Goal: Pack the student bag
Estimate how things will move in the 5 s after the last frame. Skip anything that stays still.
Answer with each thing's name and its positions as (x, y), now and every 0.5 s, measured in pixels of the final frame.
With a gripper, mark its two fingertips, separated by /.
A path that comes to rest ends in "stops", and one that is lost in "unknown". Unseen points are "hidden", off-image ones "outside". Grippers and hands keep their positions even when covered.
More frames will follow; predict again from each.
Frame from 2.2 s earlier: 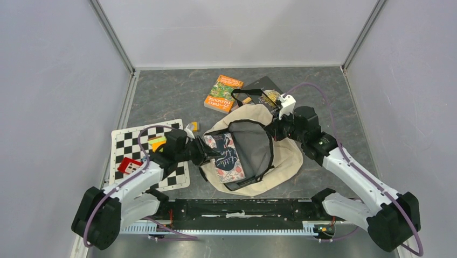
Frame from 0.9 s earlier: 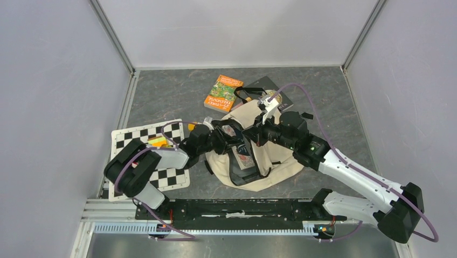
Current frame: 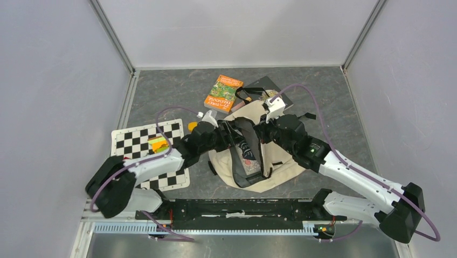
beige backpack with grey lining: (256, 147) (258, 147) (259, 147) (260, 147) (260, 152) (260, 157) (260, 160) stops
floral patterned book: (250, 152) (250, 151) (250, 151) (250, 151) (250, 155) (249, 159) stops
robot's left gripper: (233, 142)/(244, 138) (217, 148)/(232, 144) (213, 151)/(231, 148) (215, 153)/(229, 151) (221, 153)/(221, 153) (216, 159)/(226, 159) (207, 123)/(225, 122) (195, 99)/(210, 94) (201, 97)/(216, 92) (211, 102)/(225, 98) (204, 119)/(219, 114)
robot's right gripper: (255, 125)/(255, 125) (280, 136)/(282, 136) (272, 130)/(292, 124) (282, 124)/(300, 120) (290, 137)/(290, 137) (291, 150)/(296, 149) (277, 115)/(297, 111) (244, 99)/(260, 97) (229, 96)/(241, 96) (228, 96)/(239, 97) (216, 107)/(226, 104)

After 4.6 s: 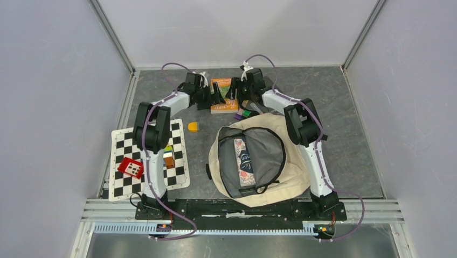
orange Treehouse book: (224, 96) (218, 101) (211, 107) (212, 107) (214, 104) (214, 94) (215, 86) (221, 103) (225, 113) (228, 117) (225, 121)
robot's left gripper: (212, 107)/(225, 103) (200, 119)/(215, 113) (194, 120)/(209, 113) (202, 117)/(210, 113) (208, 111)/(208, 111) (205, 94)/(205, 94) (206, 103)/(206, 103) (210, 120)/(210, 120) (210, 123)/(211, 123) (203, 115)/(213, 116) (212, 123)/(217, 127)
robot's right gripper: (226, 97)/(237, 96) (214, 110)/(224, 108) (214, 114)/(224, 111) (216, 114)/(226, 111) (218, 116)/(229, 113) (243, 100)/(257, 100) (248, 99)/(259, 96) (235, 124)/(244, 119) (229, 123)/(230, 122) (233, 129)/(235, 128) (233, 134)/(234, 131)

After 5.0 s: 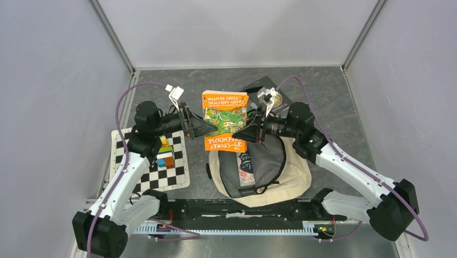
orange Treehouse book: (225, 121) (222, 130) (221, 140) (228, 154) (234, 163) (237, 162) (245, 160) (250, 158) (248, 161) stops
robot's left gripper: (212, 123)/(217, 128) (219, 131)/(219, 132) (218, 144)/(219, 143) (225, 162)/(227, 162) (228, 165)/(231, 164) (231, 164)/(234, 163) (241, 162)/(244, 161) (252, 160)/(255, 159) (223, 153)/(241, 151) (211, 147)/(228, 144) (217, 127)/(234, 123)
robot's right gripper: (232, 134)/(233, 132) (230, 140)/(231, 137) (251, 131)/(269, 120) (273, 146)/(291, 140) (275, 149)/(278, 148) (274, 136)/(274, 136) (270, 132)/(270, 132) (268, 133)/(268, 133) (283, 148)/(283, 148) (279, 153)/(294, 150) (274, 121)/(294, 116)

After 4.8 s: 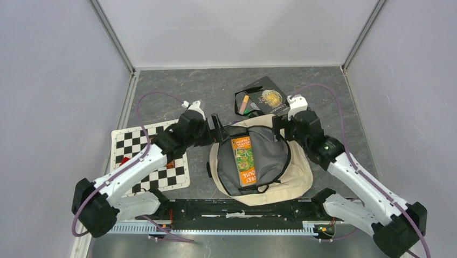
black book with gold emblem: (268, 96) (268, 96) (270, 96) (274, 98) (278, 100) (279, 101) stops
robot's left gripper: (210, 138)/(228, 134) (239, 108)/(255, 104) (251, 107)/(265, 103) (254, 103)/(266, 98) (261, 102)/(272, 97) (261, 104)/(275, 101) (259, 98)/(274, 96) (263, 101)/(278, 99) (265, 103)/(279, 100) (268, 104)/(279, 98) (270, 100)/(279, 94)
robot's right gripper: (273, 128)/(294, 123) (278, 106)/(295, 103) (279, 98)/(293, 96) (277, 102)/(288, 100) (279, 114)/(291, 114) (283, 114)/(296, 115) (290, 112)/(304, 114) (289, 112)/(303, 114) (287, 111)/(298, 113) stops

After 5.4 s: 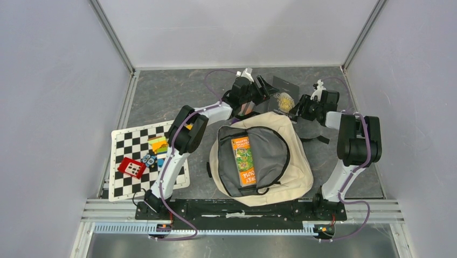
robot's left gripper: (272, 97)/(280, 91) (296, 90)/(303, 86) (264, 92)/(278, 89) (261, 102)/(275, 100) (268, 106)/(277, 104) (268, 103)/(274, 100) (270, 99)/(271, 98) (271, 98)/(271, 98) (272, 99)/(272, 99) (274, 101)/(274, 101) (285, 101)/(285, 101)
robot's right gripper: (290, 111)/(297, 114) (285, 105)/(293, 106) (290, 108)/(301, 111) (291, 110)/(302, 113) (289, 112)/(298, 114) (288, 110)/(296, 112) (287, 109)/(295, 112) (285, 109)/(295, 113) (283, 110)/(297, 111) (278, 110)/(293, 104) (274, 119)/(289, 111)

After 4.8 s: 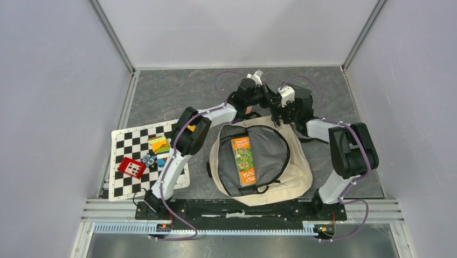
robot's left gripper: (284, 100)/(284, 100) (271, 109)/(278, 106) (269, 114)/(280, 111) (268, 111)/(274, 109) (268, 111)/(273, 110) (266, 112)/(276, 112) (260, 108)/(273, 117) (258, 99)/(270, 112) (257, 96)/(268, 109) (263, 100)/(275, 113) (258, 88)/(273, 92)
robot's right gripper: (273, 118)/(287, 110) (293, 117)/(309, 119) (290, 114)/(300, 121) (292, 113)/(296, 117) (295, 104)/(296, 105) (293, 101)/(294, 102) (289, 104)/(290, 105) (286, 104)/(288, 105) (284, 107)/(285, 108) (280, 107)/(281, 108) (283, 103)/(295, 108)

